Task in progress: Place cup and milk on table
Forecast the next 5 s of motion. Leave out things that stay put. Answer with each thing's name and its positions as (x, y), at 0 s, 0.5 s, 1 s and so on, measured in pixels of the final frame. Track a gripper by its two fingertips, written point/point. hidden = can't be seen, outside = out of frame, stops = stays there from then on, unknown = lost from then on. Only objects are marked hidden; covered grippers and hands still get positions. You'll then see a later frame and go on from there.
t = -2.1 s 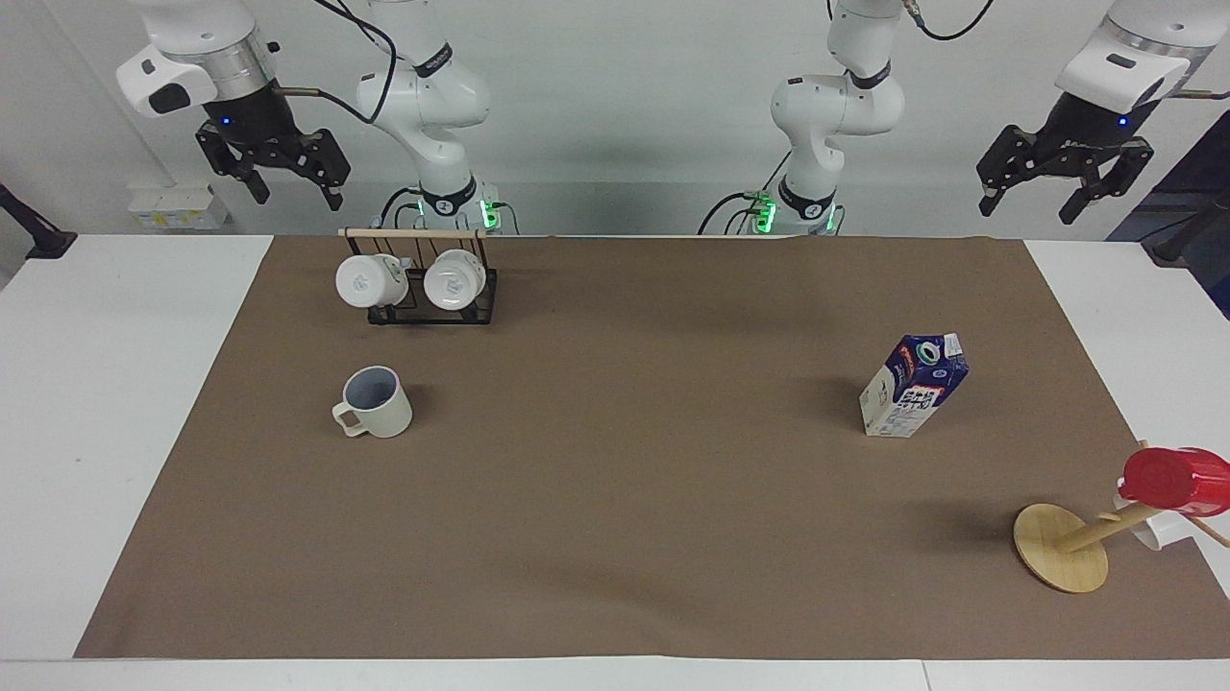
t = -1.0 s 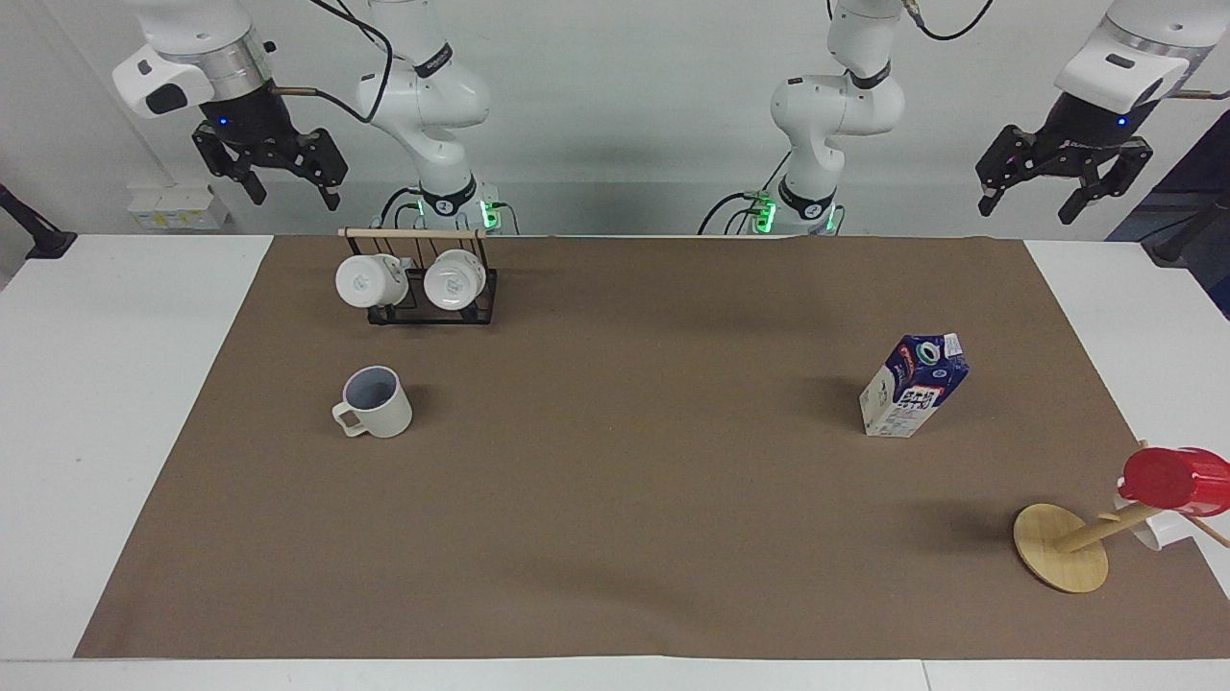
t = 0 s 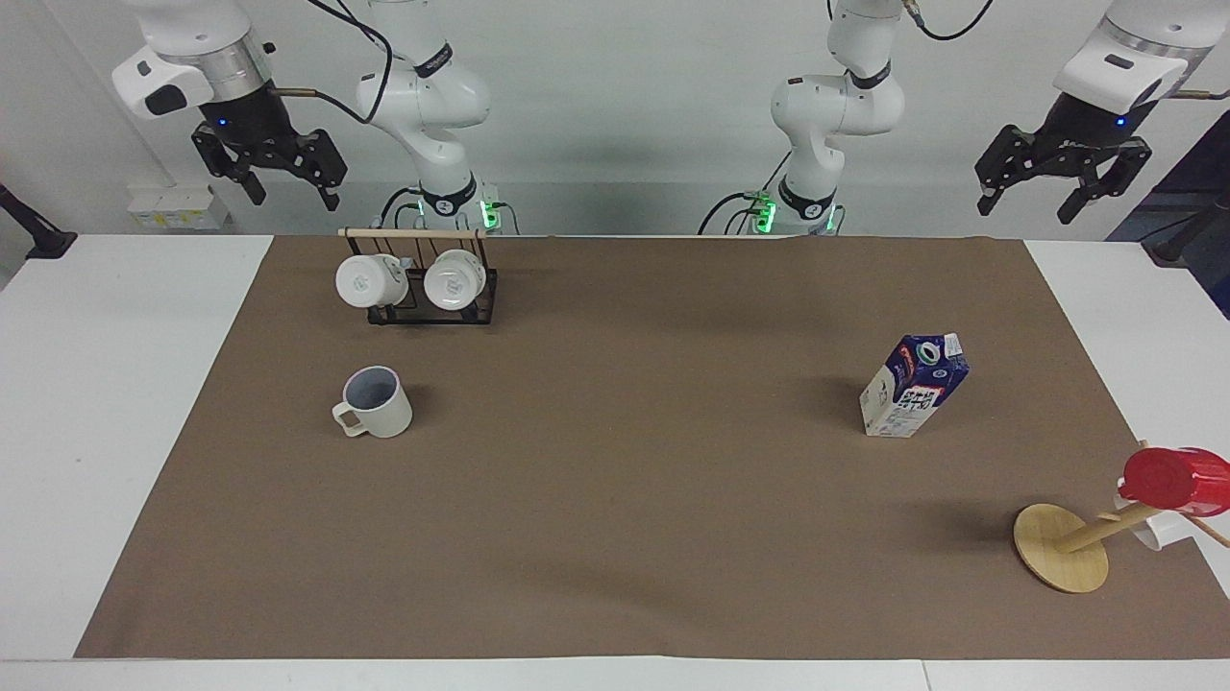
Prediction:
white mug with dark interior: (375, 401) (375, 401) (375, 401) (375, 401) (375, 401) (375, 401) (375, 402) (374, 416) (362, 401) (361, 375) (413, 367)
robot's right gripper: (262, 200)/(331, 206) (263, 202)/(331, 209) (291, 278)/(356, 286) (352, 367)/(411, 374) (356, 389)/(413, 393) (367, 402)/(422, 405) (378, 407)/(421, 410) (398, 412)/(400, 412) (386, 394)/(388, 395) (377, 371)/(380, 371) (446, 363)/(449, 364)

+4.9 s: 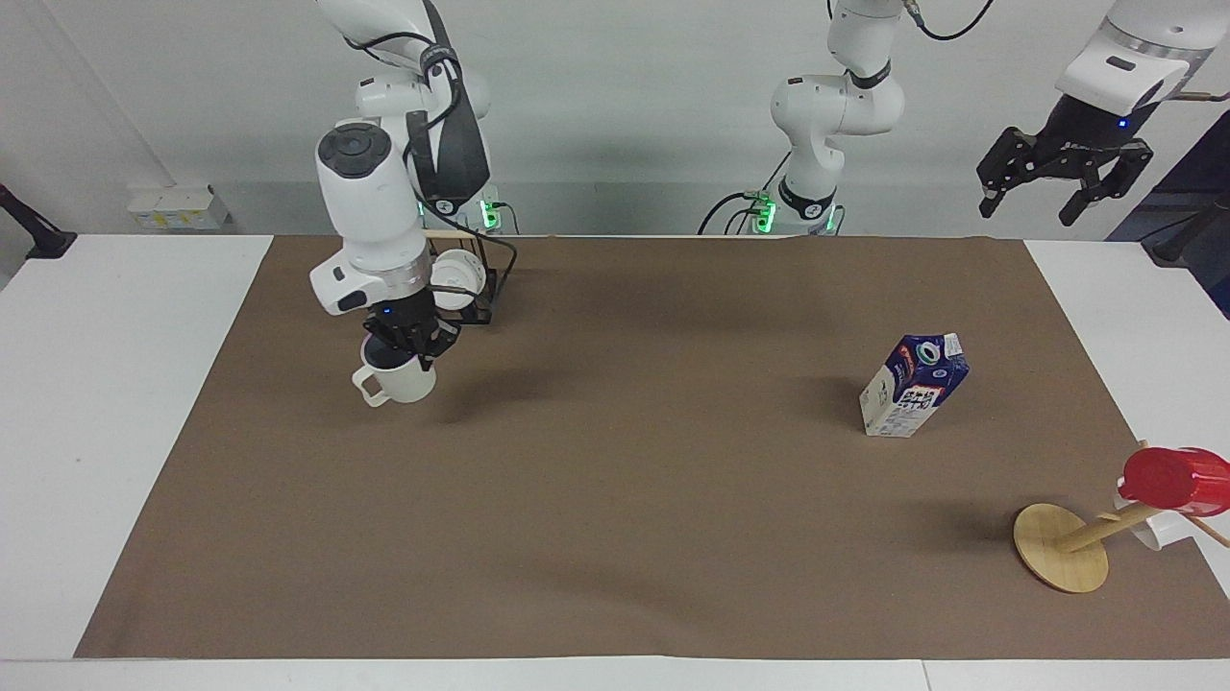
white mug with dark interior: (396, 370) (475, 355) (542, 371) (586, 385) stops
robot's left gripper: (990, 213)/(1065, 220) (989, 213)/(1064, 220) (988, 214)/(1063, 220) (989, 215)/(1063, 222) (988, 215)/(1063, 222) (989, 216)/(1064, 222) (988, 218)/(1063, 224) (983, 230)/(1056, 236) (958, 287)/(1027, 293) (935, 328)/(999, 334) (915, 354)/(978, 361)
robot's right gripper: (424, 366)/(427, 367) (502, 352)/(505, 353) (567, 369)/(570, 369) (612, 385)/(614, 386) (614, 392)/(616, 392) (613, 391)/(618, 391) (599, 380)/(644, 384) (534, 330)/(593, 338) (417, 314)/(479, 324) (316, 285)/(379, 295) (270, 247)/(338, 256)

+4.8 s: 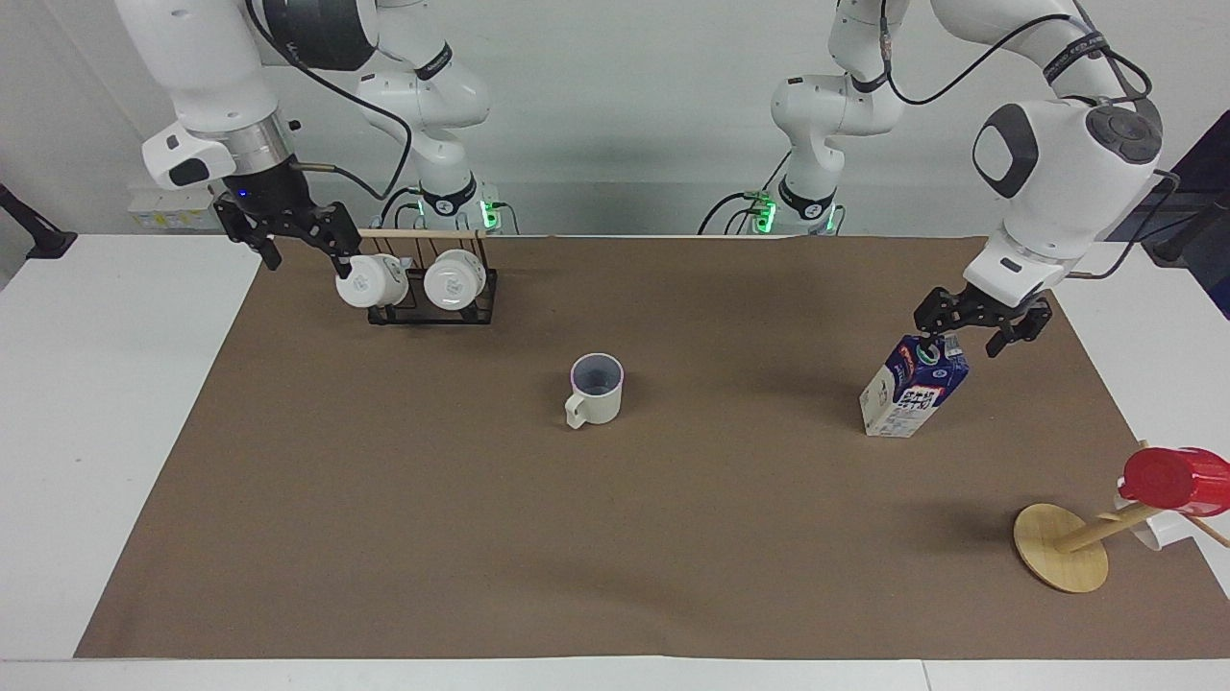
blue and white milk carton: (913, 384) (913, 384) (913, 385) (887, 380) (795, 366) (705, 367) (672, 371) stops
robot's left gripper: (926, 348)/(988, 354) (898, 361)/(958, 367) (901, 364)/(946, 369) (901, 355)/(940, 359) (775, 336)/(812, 339) (688, 339)/(725, 342) (651, 344)/(692, 349) (644, 339)/(701, 346) (715, 310)/(775, 314) (818, 296)/(882, 302) (944, 231)/(1014, 237)
robot's right gripper: (277, 265)/(343, 273) (263, 218)/(332, 227) (272, 209)/(339, 218) (267, 197)/(335, 203) stops

